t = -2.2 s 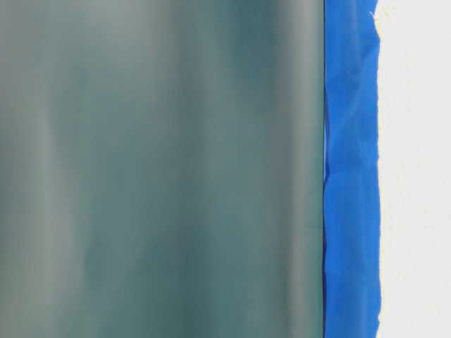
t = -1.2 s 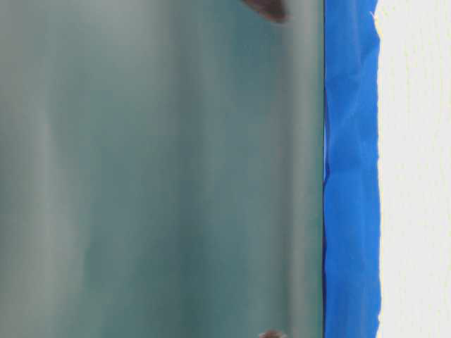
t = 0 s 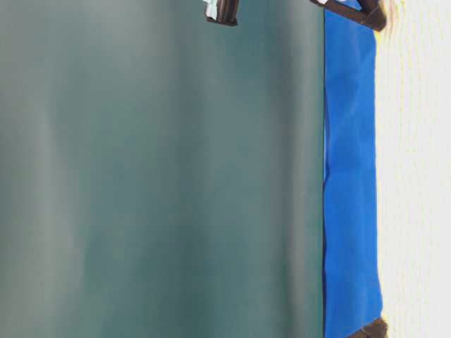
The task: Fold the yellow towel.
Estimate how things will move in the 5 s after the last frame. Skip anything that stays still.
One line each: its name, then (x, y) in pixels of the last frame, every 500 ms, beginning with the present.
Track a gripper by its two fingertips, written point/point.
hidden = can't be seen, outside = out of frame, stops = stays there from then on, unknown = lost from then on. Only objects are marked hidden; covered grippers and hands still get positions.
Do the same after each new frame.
yellow checked towel: (414, 168) (407, 169) (399, 171) (406, 166) (429, 165) (444, 173) (444, 173) (444, 173) (444, 173) (443, 173) (423, 169)
left gripper: (386, 325)/(384, 323) (359, 328)/(357, 325) (341, 329)/(339, 325) (347, 337)/(344, 335) outside outside outside outside outside outside outside
right gripper: (385, 25)/(381, 30) (368, 26)/(364, 32) (355, 23)/(350, 28) (359, 13)/(353, 18) outside outside outside outside outside outside outside

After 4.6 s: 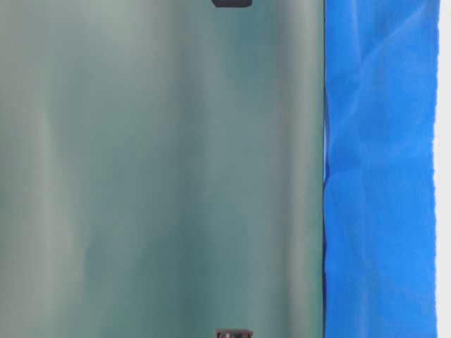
yellow checked towel: (443, 173) (418, 168) (394, 180) (371, 191) (361, 158) (357, 78) (359, 53) (375, 79) (394, 113) (395, 144) (399, 163)
left gripper: outside outside outside outside (303, 156)/(297, 151) (298, 34)/(293, 29) outside outside (389, 108)/(377, 101) (424, 154)/(411, 145) (432, 184)/(405, 173)
right gripper: outside outside outside (276, 80)/(272, 85) (261, 109)/(257, 113) (254, 113)/(251, 117) (261, 93)/(257, 97) (276, 119)/(272, 123) (292, 156)/(288, 160) (309, 178)/(304, 182) (310, 183)/(304, 188)

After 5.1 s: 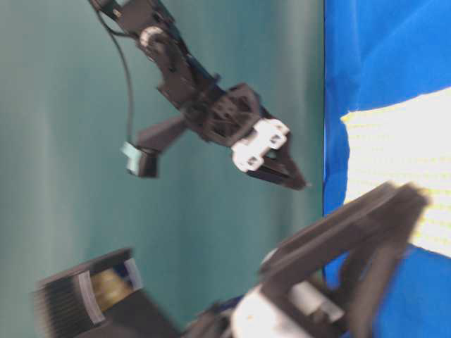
yellow checked towel: (402, 169) (402, 169) (402, 169) (402, 169) (402, 169) (402, 169) (400, 170) (398, 171) (396, 172) (412, 168) (422, 168)
left gripper: (428, 196)/(395, 184) (311, 229)/(301, 222) (302, 231)/(294, 224) (313, 221)/(306, 216) (347, 211)/(342, 207) (363, 199)/(359, 195) (361, 205)/(357, 202) (360, 212)/(355, 208) (358, 219)/(353, 215) (415, 237)/(412, 232) (450, 253)/(448, 248)
right gripper: (307, 184)/(301, 189) (262, 123)/(255, 127) (275, 92)/(268, 98) (315, 114)/(310, 118) (357, 129)/(351, 135) (364, 125)/(359, 130) (360, 126)/(355, 131) (357, 128)/(352, 133) (353, 129)/(348, 134) (401, 117)/(393, 124) (438, 107)/(431, 114)

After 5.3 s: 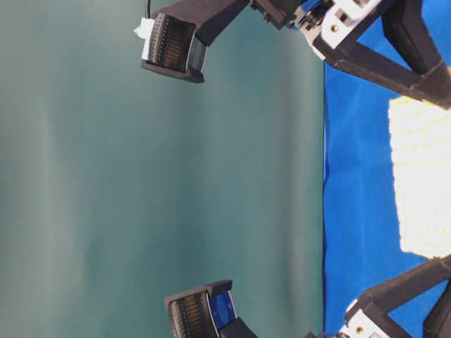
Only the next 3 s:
left gripper: (450, 262)/(449, 257) (450, 270)/(449, 265) (380, 292)/(359, 286) (273, 334)/(268, 333) outside outside outside
right gripper: (450, 103)/(446, 108) (450, 95)/(441, 101) (361, 57)/(336, 65) (235, 1)/(228, 2) outside outside outside

